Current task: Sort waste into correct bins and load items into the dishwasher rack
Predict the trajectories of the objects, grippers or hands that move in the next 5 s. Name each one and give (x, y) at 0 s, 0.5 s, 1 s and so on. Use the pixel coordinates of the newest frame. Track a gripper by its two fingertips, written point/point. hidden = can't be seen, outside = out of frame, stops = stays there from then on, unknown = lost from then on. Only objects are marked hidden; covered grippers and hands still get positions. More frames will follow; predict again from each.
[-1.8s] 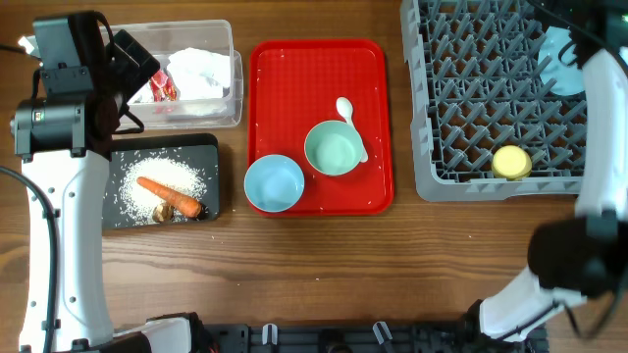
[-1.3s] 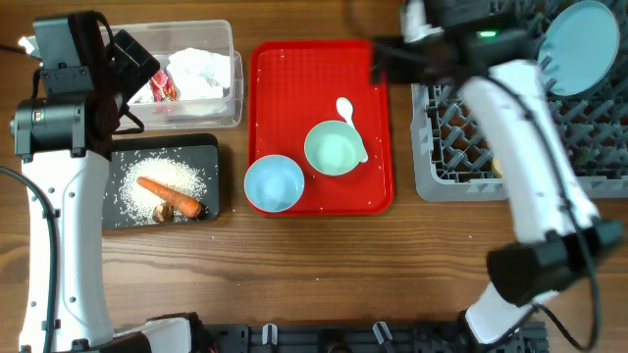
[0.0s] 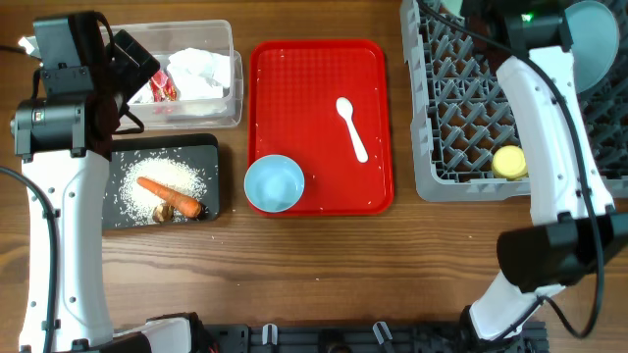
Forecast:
mint green bowl: (457, 3) (506, 5) (502, 17) (478, 43) (463, 51) stops
light blue bowl: (274, 183) (274, 183) (274, 183) (274, 183) (274, 183) (274, 183) (294, 156) (346, 87) (475, 75) (517, 79) hidden
robot's right gripper: outside outside (516, 8)/(516, 7) (463, 25)/(490, 7) (451, 2)/outside (305, 121)/(340, 102) (293, 180)/(313, 179) (345, 118)/(345, 118) (583, 60)/(584, 60) (533, 80)/(533, 80) (466, 94)/(494, 81)

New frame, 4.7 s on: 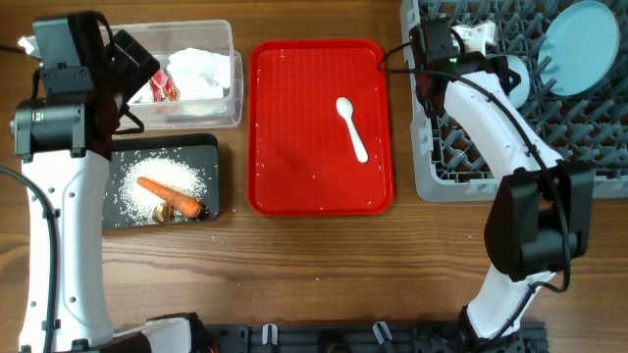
light blue bowl: (507, 82) hidden (471, 120) stops
white plastic spoon: (351, 128) (351, 128) (351, 129) (349, 129) (350, 131) (361, 142) (478, 132) (567, 127) (546, 141) (542, 144) (542, 144)
robot's right gripper: (516, 78)/(516, 78) (456, 98)/(490, 83) (350, 87)/(382, 77) (321, 114)/(341, 108) (334, 114)/(344, 111) (350, 129)/(351, 129) (526, 50)/(528, 51) (610, 108)/(611, 110) (544, 67)/(586, 97) (514, 73)/(575, 73) (467, 142)/(528, 133)

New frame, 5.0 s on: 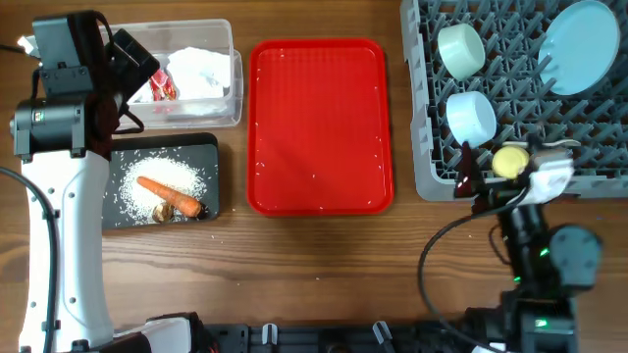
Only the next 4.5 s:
robot's left gripper: (93, 93)/(136, 52) (93, 93)/(136, 52) (93, 94)/(136, 53) (110, 127)/(166, 110) (148, 177)/(199, 174) (149, 181)/(200, 179) (156, 189)/(205, 185) stops
robot's right gripper: (467, 142)/(528, 133) (446, 183)/(500, 176) stops

